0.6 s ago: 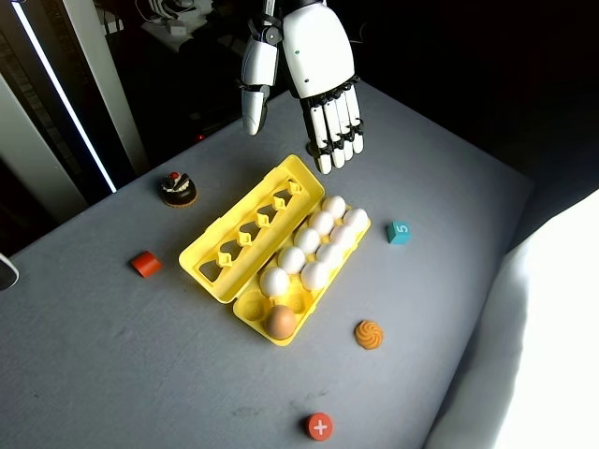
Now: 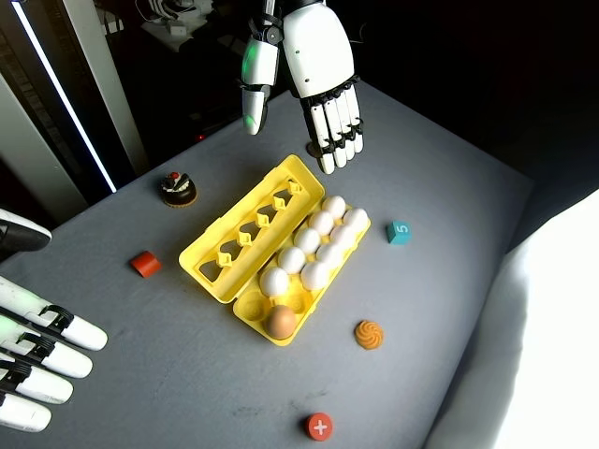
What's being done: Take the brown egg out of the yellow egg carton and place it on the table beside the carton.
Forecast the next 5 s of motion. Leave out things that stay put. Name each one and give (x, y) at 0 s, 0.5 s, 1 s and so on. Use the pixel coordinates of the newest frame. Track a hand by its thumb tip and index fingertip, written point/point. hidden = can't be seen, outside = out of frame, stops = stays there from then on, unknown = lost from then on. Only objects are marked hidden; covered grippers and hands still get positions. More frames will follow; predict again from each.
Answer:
left robot hand: (50, 238)/(105, 340) (107, 267)/(152, 363) (164, 297)/(200, 386) (212, 294)/(261, 349) (248, 301)/(293, 350) (265, 301)/(303, 337) (269, 300)/(302, 331) (270, 303)/(299, 332) (272, 304)/(303, 330) (271, 314)/(306, 342) (252, 341)/(286, 376)

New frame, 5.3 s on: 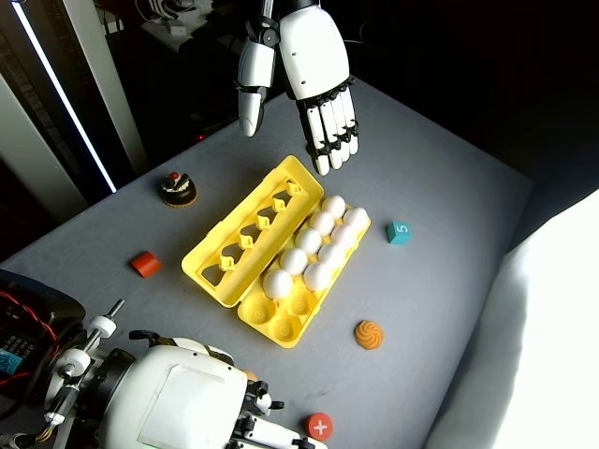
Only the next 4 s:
brown egg: (243, 387) (231, 392) (232, 400) hidden (262, 374) (273, 382) stops
left robot hand: (232, 364)/(260, 400) (220, 371)/(248, 404) (223, 378)/(250, 412) (224, 376)/(251, 411) (227, 371)/(259, 407) (215, 377)/(258, 428) (129, 346)/(152, 407) (25, 305)/(21, 373) outside

